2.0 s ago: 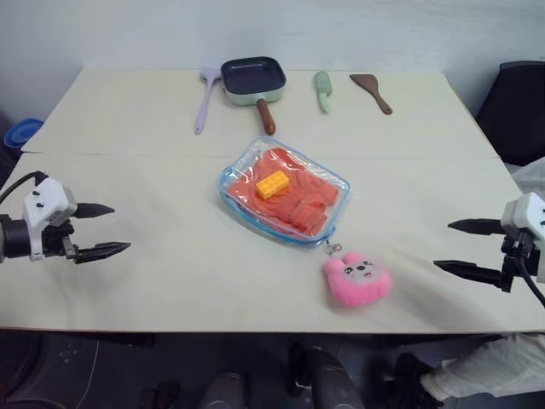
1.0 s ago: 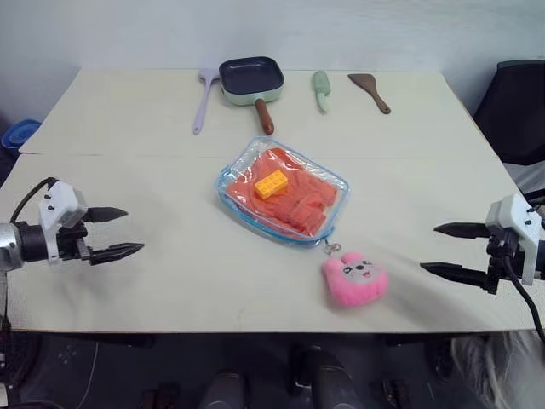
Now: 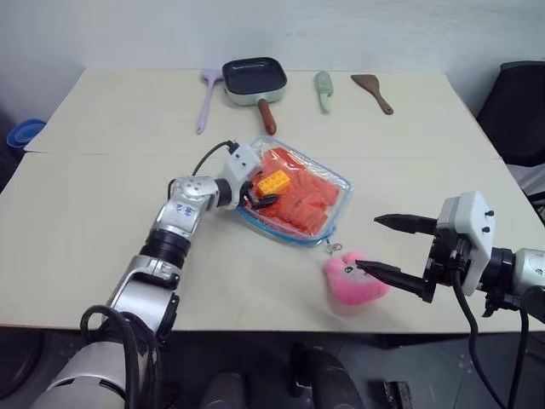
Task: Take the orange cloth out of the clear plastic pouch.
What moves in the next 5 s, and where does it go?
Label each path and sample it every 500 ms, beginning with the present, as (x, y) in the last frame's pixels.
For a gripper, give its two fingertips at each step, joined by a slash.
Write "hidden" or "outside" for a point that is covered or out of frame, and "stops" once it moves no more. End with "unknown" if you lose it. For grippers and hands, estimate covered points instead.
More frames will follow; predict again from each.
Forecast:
yellow toy brick: (273, 183) (251, 174) (110, 214) (68, 227) (80, 227) (76, 229) (76, 229) (76, 229) hidden hidden hidden
clear plastic pouch with blue trim: (284, 192) (284, 192) (290, 192) (282, 192) (289, 192) (287, 192) (282, 199) (275, 209) (270, 210) (266, 211) (266, 211)
orange cloth: (284, 193) (284, 193) (289, 193) (282, 192) (288, 192) (285, 192) (281, 199) (275, 208) (271, 210) (268, 211) (266, 212)
pink plush keychain: (357, 279) (353, 278) (361, 281) (354, 280) (360, 280) (359, 279) (359, 278) (359, 277) (345, 280) (323, 285) (304, 287)
left gripper: (261, 176)/(279, 197) (244, 168)/(261, 181) (106, 210)/(129, 218) (69, 208)/(105, 221) (159, 178)/(177, 205) (228, 187)/(232, 203) (227, 210)/(230, 220) (225, 235)/(227, 242) (226, 233)/(229, 246) (229, 221)/(233, 246) (242, 216)/(247, 247)
right gripper: (374, 219)/(355, 262) (367, 212)/(349, 256) (339, 216)/(331, 261) (335, 218)/(329, 263) (346, 225)/(336, 269) (357, 233)/(341, 277) (360, 241)/(343, 282) (362, 250)/(345, 289) (360, 267)/(344, 297) (339, 287)/(328, 302) (316, 291)/(308, 299)

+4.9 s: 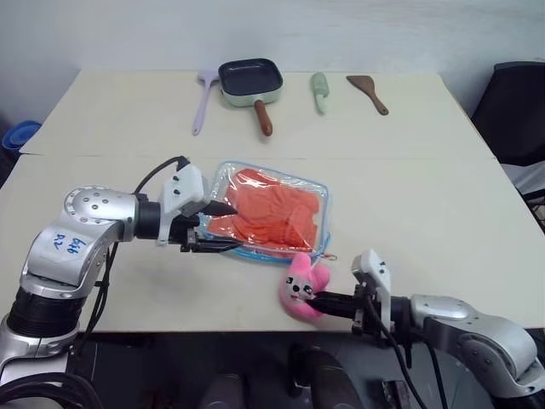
yellow toy brick: hidden hidden hidden (74, 230) (74, 230) (74, 230) (74, 230) (63, 237) (58, 239) (58, 239) (62, 237)
clear plastic pouch with blue trim: (266, 211) (265, 209) (264, 206) (263, 204) (262, 202) (261, 201) (261, 201) (260, 200) (267, 205) (274, 216) (273, 217)
orange cloth: (267, 212) (266, 209) (265, 205) (265, 203) (264, 202) (263, 201) (262, 201) (262, 201) (268, 205) (274, 216) (274, 218)
pink plush keychain: (304, 287) (302, 284) (300, 281) (301, 279) (299, 278) (298, 277) (296, 276) (266, 273) (208, 265) (160, 253) (158, 252)
left gripper: (238, 212)/(244, 244) (254, 230)/(259, 260) (270, 248)/(274, 276) (288, 263)/(288, 285) (288, 267)/(287, 283) (287, 271)/(287, 281) (285, 273)/(285, 279) (253, 272)/(253, 277) (196, 264)/(196, 269) (147, 251)/(147, 255) (138, 248)/(146, 269)
right gripper: (313, 295)/(306, 301) (328, 275)/(317, 291) (342, 255)/(329, 282) (362, 222)/(347, 260) (342, 227)/(334, 253) (323, 232)/(320, 247) (307, 236)/(309, 241) (312, 229)/(313, 234) (323, 233)/(324, 238) (335, 243)/(337, 248) (344, 228)/(342, 265)

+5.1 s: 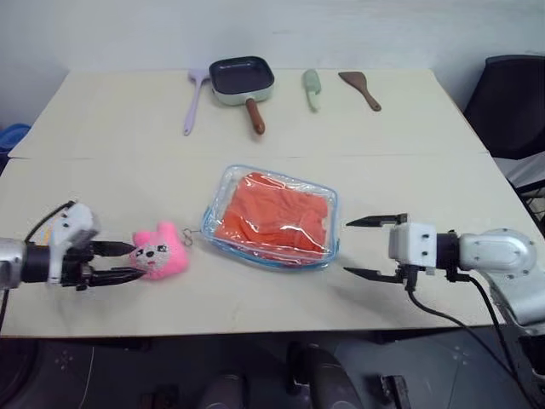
yellow toy brick: (63, 236) (74, 230) stops
clear plastic pouch with blue trim: (272, 217) (281, 217) (284, 216) (288, 215) (292, 214) (307, 212) (308, 211) (309, 210) (315, 210) (320, 209) (311, 199)
orange cloth: (274, 217) (283, 217) (285, 216) (287, 215) (291, 214) (304, 211) (306, 211) (308, 211) (313, 215) (318, 219) (337, 264)
pink plush keychain: (159, 252) (175, 240) (175, 240) (175, 240) (179, 239) (197, 235) (201, 236) (206, 236) (214, 237) (221, 238) (224, 234)
left gripper: (137, 248)/(147, 273) (209, 215)/(206, 247) (222, 219)/(219, 241) (235, 223)/(233, 235) (249, 227)/(248, 231) (276, 230)/(278, 233) (280, 228)/(281, 232) (283, 225)/(284, 229) (287, 214)/(289, 217) (291, 202)/(293, 205) (266, 196)/(267, 200)
right gripper: (346, 224)/(343, 268) (347, 228)/(335, 271) (345, 232)/(332, 274) (343, 236)/(329, 276) (338, 240)/(325, 276) (319, 245)/(313, 261) (312, 237)/(303, 253) (307, 235)/(298, 248) (309, 240)/(306, 250) (311, 246)/(313, 252) (354, 294)/(356, 298)

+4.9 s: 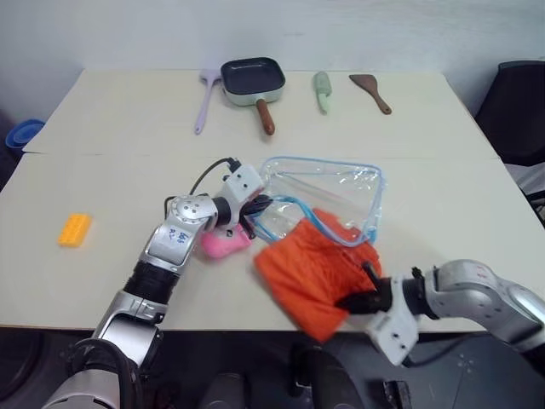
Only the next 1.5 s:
clear plastic pouch with blue trim: (318, 202) (281, 187) (302, 212) (301, 210)
orange cloth: (317, 272) (417, 235) (436, 218) (431, 226)
pink plush keychain: (226, 233) (219, 237) (227, 253) (223, 244)
left gripper: (272, 198)/(272, 201) (244, 191)/(244, 194) (266, 230)/(267, 235) (227, 195)/(235, 222)
right gripper: (336, 302)/(337, 307) (427, 259)/(429, 264) (419, 243)/(416, 248) (478, 235)/(450, 262)

